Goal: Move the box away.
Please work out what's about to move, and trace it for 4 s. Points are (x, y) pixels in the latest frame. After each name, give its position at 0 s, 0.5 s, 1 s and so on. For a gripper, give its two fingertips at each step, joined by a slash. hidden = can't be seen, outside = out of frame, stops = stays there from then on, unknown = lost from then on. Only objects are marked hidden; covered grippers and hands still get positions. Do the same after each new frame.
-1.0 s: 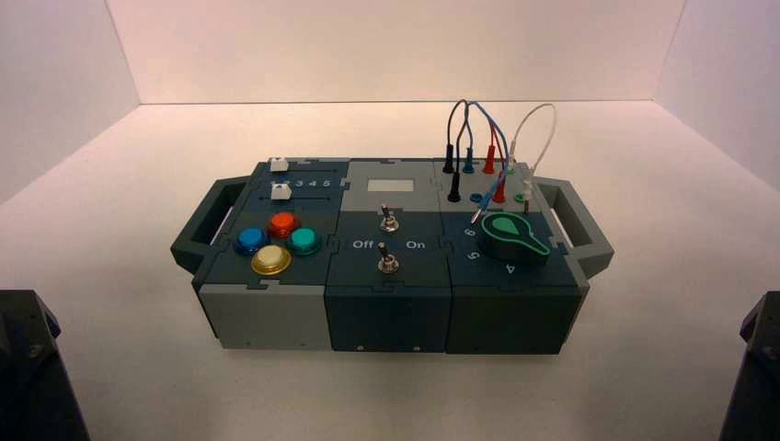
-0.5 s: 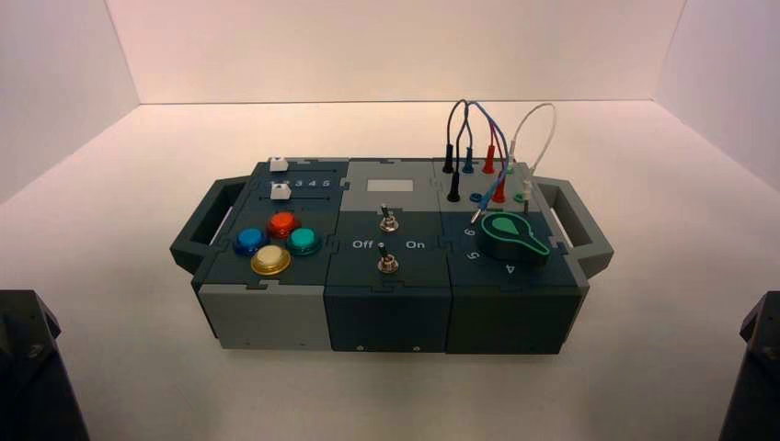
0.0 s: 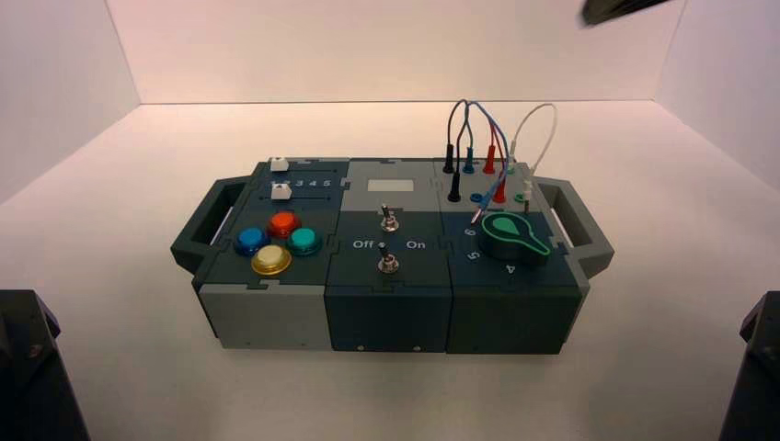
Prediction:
control box with buttons and switches: (390, 250) (390, 250) (390, 250) (390, 250) (390, 250) (390, 248) (390, 237) (391, 222) (394, 203)
robot's left gripper: outside (207, 125)/(207, 125) (199, 244)/(199, 244) (221, 308)/(221, 308) (246, 334)/(246, 334) (269, 327)/(269, 327) (272, 303)/(272, 303) (280, 263)/(280, 263) (296, 234)/(296, 235)
robot's right gripper: (599, 12)/(599, 12) (495, 160)/(495, 160) (503, 256)/(503, 256) (524, 304)/(524, 304) (528, 332)/(528, 332) (513, 355)/(513, 355) (506, 331)/(507, 331) (517, 284)/(517, 284) (520, 250)/(520, 250)

